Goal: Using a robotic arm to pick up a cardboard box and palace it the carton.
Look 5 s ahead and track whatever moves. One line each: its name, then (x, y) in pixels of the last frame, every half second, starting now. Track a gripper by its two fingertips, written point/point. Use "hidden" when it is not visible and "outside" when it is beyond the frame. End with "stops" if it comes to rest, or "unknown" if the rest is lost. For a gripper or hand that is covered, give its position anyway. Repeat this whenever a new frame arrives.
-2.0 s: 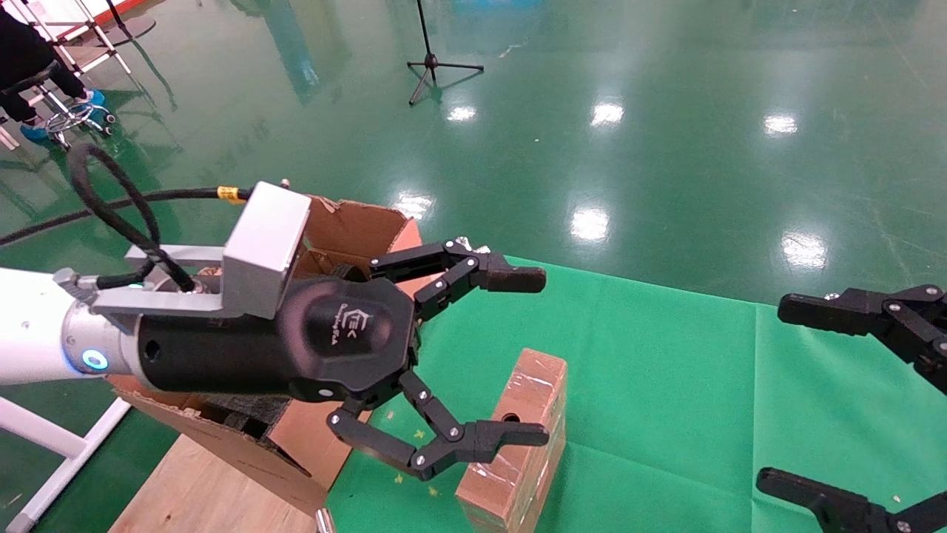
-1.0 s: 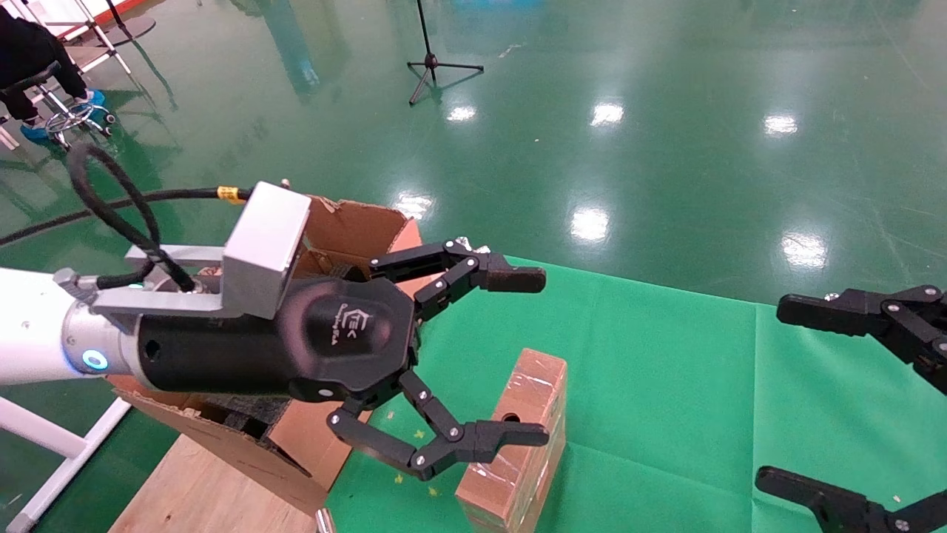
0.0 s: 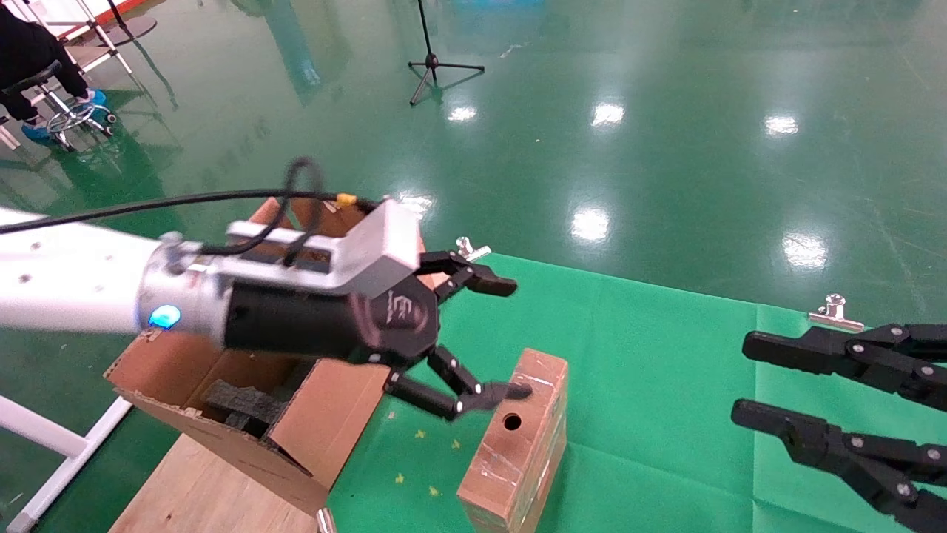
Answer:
small taped cardboard box: (515, 447) (515, 447) (515, 447) (515, 447) (515, 447) (516, 447) (521, 436) (524, 403) (371, 157) (225, 275) (220, 288)
robot's left gripper: (533, 419)/(531, 325) (550, 414)/(534, 340) (562, 410)/(524, 351) (594, 448)/(545, 389) (588, 469)/(542, 406) (588, 467)/(544, 408) (585, 458)/(553, 417) (576, 375)/(560, 353) (380, 163)/(370, 148) (265, 240)/(256, 227) (244, 266)/(233, 255)

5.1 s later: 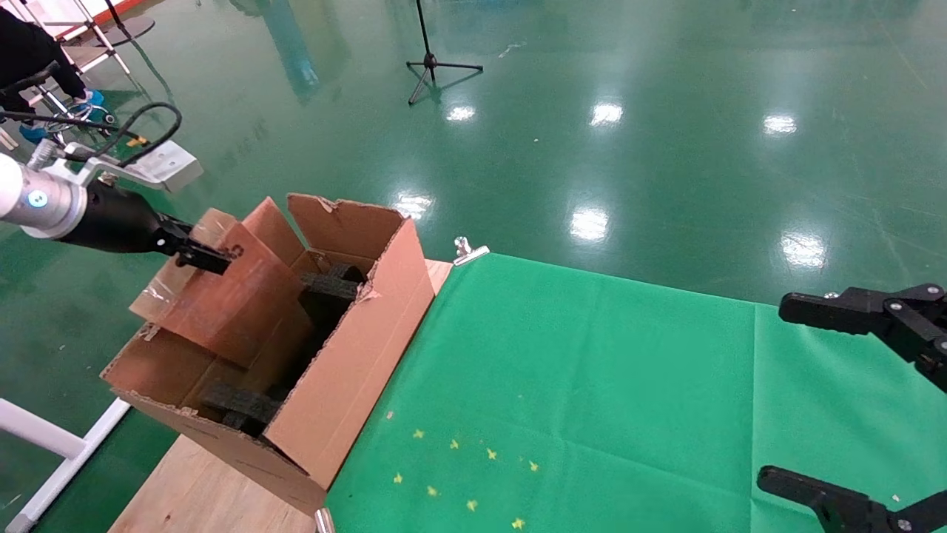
small taped cardboard box: (219, 290) (218, 320) (240, 342) (248, 350) (266, 359) (287, 370) (291, 372) (291, 372) (291, 372) (291, 372) hidden
robot's left gripper: (238, 267)/(227, 257) (230, 298)/(219, 289) (254, 327)/(243, 320) (262, 333)/(251, 326) (264, 336)/(246, 324) (301, 302)/(273, 284) (324, 266)/(294, 243) (355, 261)/(327, 233) (413, 265)/(390, 224) (464, 292)/(447, 233) (510, 367)/(505, 272)

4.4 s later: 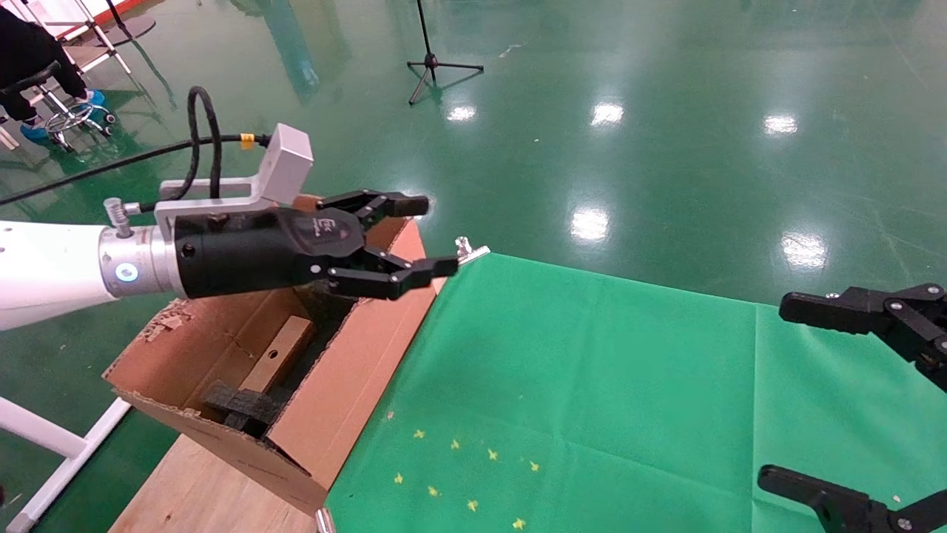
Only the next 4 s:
robot's left gripper: (454, 284)/(436, 229) (501, 345)/(493, 260) (533, 475)/(542, 334) (533, 483)/(544, 338) (533, 474)/(542, 333) stops

